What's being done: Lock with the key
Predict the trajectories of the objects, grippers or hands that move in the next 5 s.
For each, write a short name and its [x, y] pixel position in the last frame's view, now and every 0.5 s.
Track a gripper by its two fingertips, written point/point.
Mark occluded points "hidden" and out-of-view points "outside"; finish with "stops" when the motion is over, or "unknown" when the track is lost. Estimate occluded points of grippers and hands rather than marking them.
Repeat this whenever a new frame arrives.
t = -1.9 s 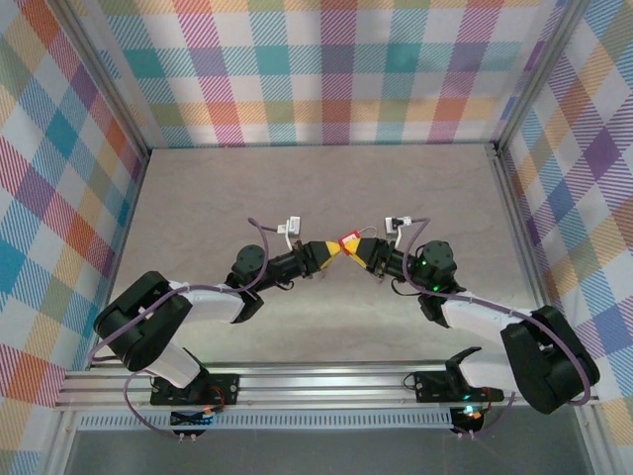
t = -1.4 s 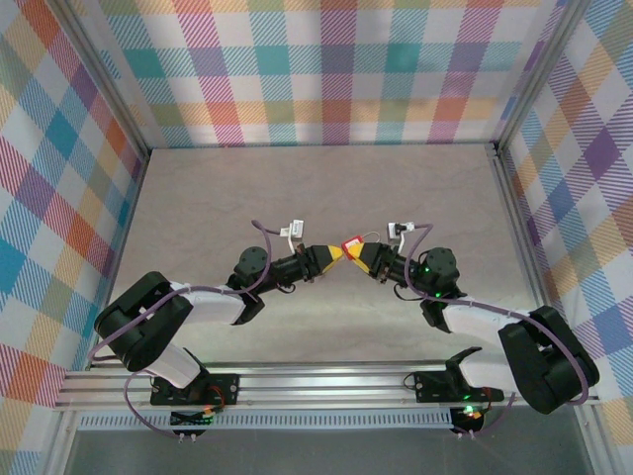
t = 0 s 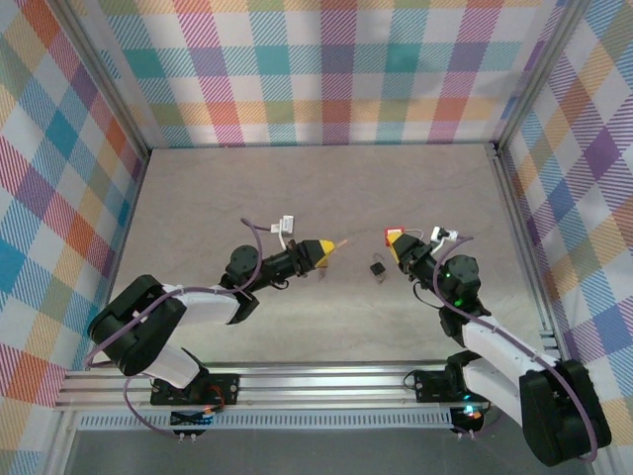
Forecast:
red padlock: [400, 237] [393, 233] [365, 238] [352, 243] [344, 246] [342, 248] [340, 250] stops
single silver key: [338, 244] [306, 236] hidden hidden hidden hidden hidden hidden hidden hidden hidden
robot's left gripper: [333, 245]/[333, 245] [305, 237]/[305, 237] [254, 251]/[254, 251] [237, 263]/[237, 263] [236, 266]/[236, 266] [239, 272]/[240, 272] [246, 273]/[246, 273] [247, 271]/[247, 271] [247, 273]/[248, 273] [247, 279]/[252, 277] [239, 280]/[252, 277]
robot's right gripper: [391, 235]/[391, 239] [386, 234]/[387, 236] [357, 243]/[359, 245] [341, 252]/[343, 253] [337, 256]/[339, 257] [334, 259]/[336, 260] stops

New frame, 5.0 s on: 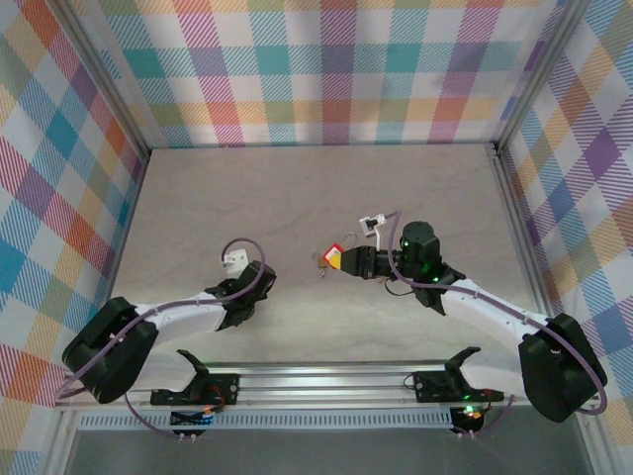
red padlock: [337, 250] [328, 250] [296, 257] [285, 263] [275, 268] [267, 270] [262, 272] [261, 275] stops
robot's left gripper: [239, 281]/[252, 277] [219, 258]/[245, 248] [188, 248]/[227, 236] [179, 256]/[221, 248] [164, 259]/[206, 246] [163, 259]/[204, 246] [162, 259]/[203, 245] [162, 259]/[203, 245] [162, 259]/[203, 245] [162, 259]/[203, 245] [168, 257]/[209, 245]
robot's right gripper: [331, 261]/[333, 261] [322, 261]/[324, 261] [292, 264]/[295, 264] [281, 271]/[286, 271] [272, 275]/[276, 274] [263, 275]/[267, 275] [260, 282]/[264, 282] [259, 283]/[264, 282] [259, 284]/[270, 283] [258, 283]/[275, 279] [260, 273]/[285, 263]

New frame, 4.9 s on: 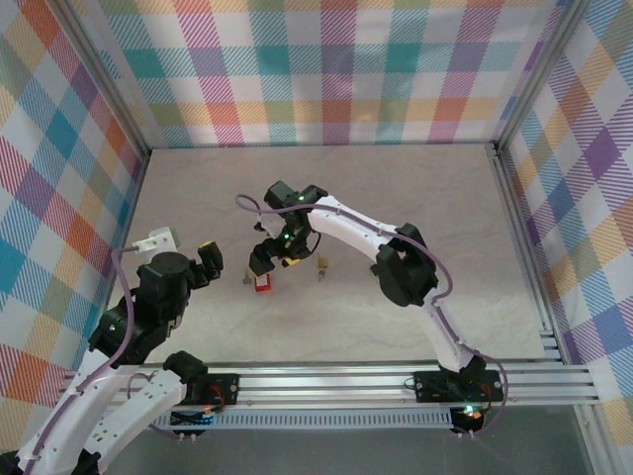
robot's left gripper: [167, 257]/[208, 245] [179, 254]/[220, 245] [184, 254]/[224, 245] [186, 254]/[226, 246] [186, 254]/[226, 246] [187, 255]/[227, 246] [187, 255]/[227, 247] [189, 255]/[229, 247] [189, 255]/[229, 247] [192, 255]/[231, 249] [202, 257]/[240, 249]
robot's right gripper: [259, 276]/[283, 266] [282, 271]/[310, 257] [305, 267]/[337, 255] [313, 267]/[342, 262] [316, 265]/[337, 262] [318, 265]/[335, 262] [318, 265]/[332, 263] [319, 265]/[329, 263] [319, 265]/[328, 263] [318, 267]/[325, 266] [316, 276]/[323, 275]

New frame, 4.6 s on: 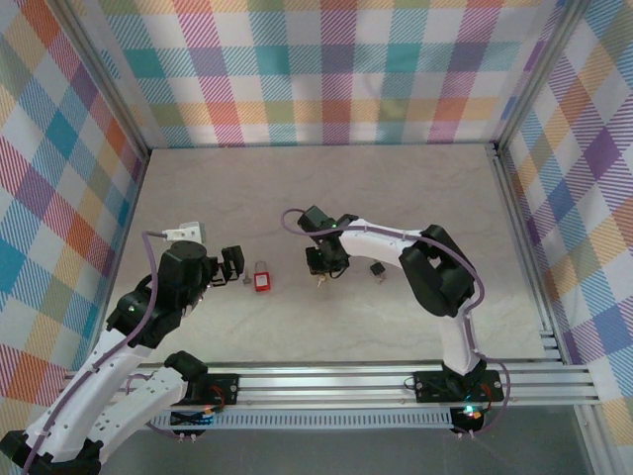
brass padlock with keys: [320, 272] [320, 275] [317, 273] [313, 270] [309, 269] [309, 269] [309, 270] [306, 271] stops
robot's left gripper: [193, 255]/[232, 249] [206, 258]/[243, 250] [229, 266]/[260, 254] [254, 262]/[278, 248] [271, 262]/[289, 249] [283, 263]/[296, 254] [292, 263]/[300, 257] [295, 260]/[300, 257] stops
robot's right gripper: [317, 270]/[324, 268] [314, 273]/[322, 272] [312, 271]/[320, 270] [309, 271]/[316, 270] [306, 271]/[313, 270] [304, 270]/[311, 269] [305, 272]/[311, 271] [304, 273]/[310, 272] stops

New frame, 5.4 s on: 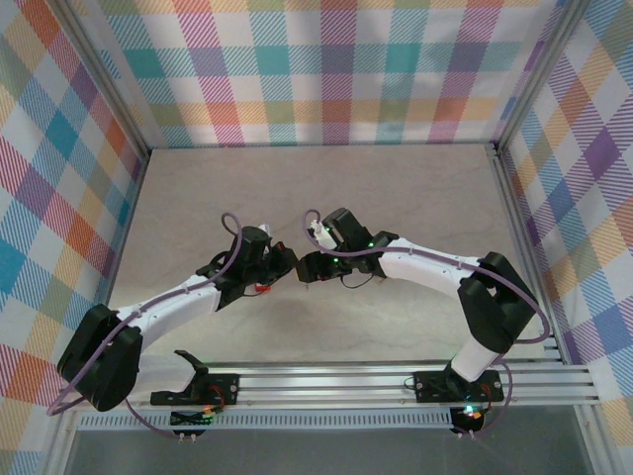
brass padlock with keys: [302, 273] [302, 274] [300, 274] [298, 275] [296, 277] [295, 278] [293, 278] [290, 280] stops
robot's left gripper: [297, 259]/[297, 258] [296, 259]/[296, 259] [295, 259]/[295, 259] [293, 260]/[293, 260] [290, 262]/[290, 262] [290, 261]/[290, 261] [289, 262]/[289, 261] [285, 264]/[285, 264] [284, 261]/[284, 261] stops
robot's right gripper: [298, 275]/[309, 272] [297, 277]/[306, 275] [297, 278]/[304, 276] [296, 278]/[302, 276] [295, 278]/[303, 276] [294, 278]/[300, 276] [293, 277]/[297, 276] [291, 280]/[293, 280] stops

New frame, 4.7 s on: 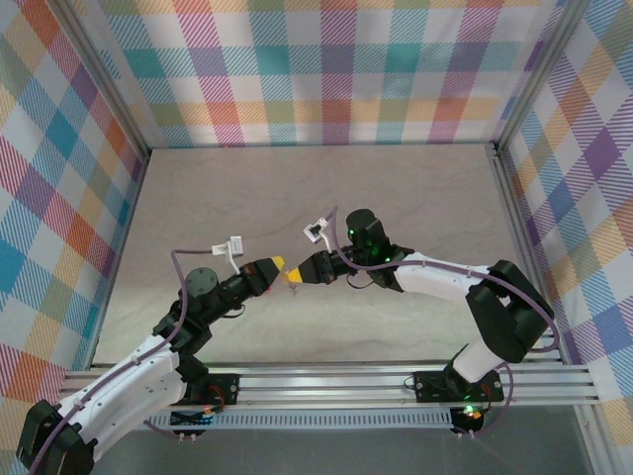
brass padlock with keys: [288, 280] [287, 281] [288, 281] [288, 281] [289, 280] [288, 279] [288, 278] [286, 275] [284, 271] [284, 268] [285, 264]
robot's right gripper: [292, 276]/[292, 276] [292, 277]/[292, 277] [292, 277]/[292, 277] [293, 277]/[293, 277] [294, 277]/[294, 277] [294, 275]/[294, 275] [293, 275]/[293, 275] [291, 270]/[291, 270] [289, 266]/[289, 266] [288, 263]/[288, 263] [289, 259]/[289, 259]

